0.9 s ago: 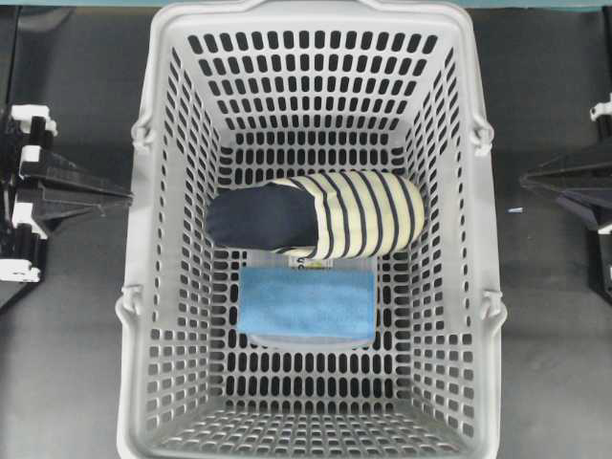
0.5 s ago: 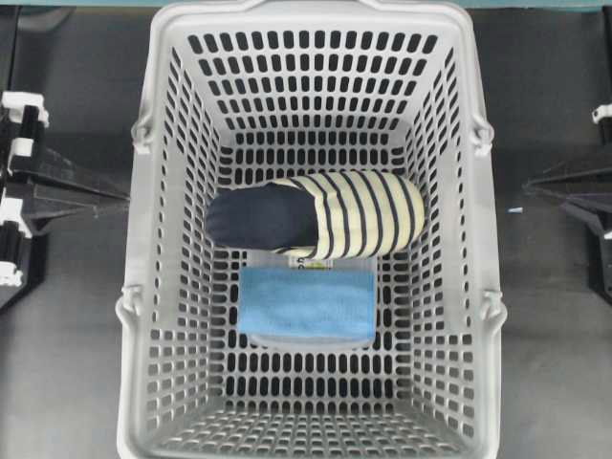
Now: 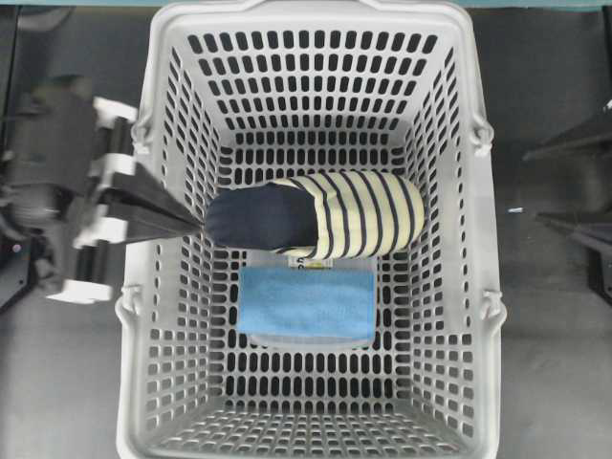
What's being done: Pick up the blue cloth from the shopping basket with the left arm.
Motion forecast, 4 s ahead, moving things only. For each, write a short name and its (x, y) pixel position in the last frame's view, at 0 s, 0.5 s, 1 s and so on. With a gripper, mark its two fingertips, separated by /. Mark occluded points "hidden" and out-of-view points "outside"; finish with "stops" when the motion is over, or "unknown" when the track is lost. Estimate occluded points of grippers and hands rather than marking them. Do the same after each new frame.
blue cloth: (306, 302) (306, 302) (306, 305) (307, 306) (309, 305) (311, 298) (313, 289) (312, 290) (306, 294)
robot's left gripper: (231, 223)/(230, 231) (308, 236)/(302, 312) (342, 270)/(338, 341) (337, 279)/(333, 345) (333, 303)/(332, 318) (352, 283)/(351, 301) (355, 267)/(354, 288) (354, 267)/(352, 288) (348, 272)/(346, 292)

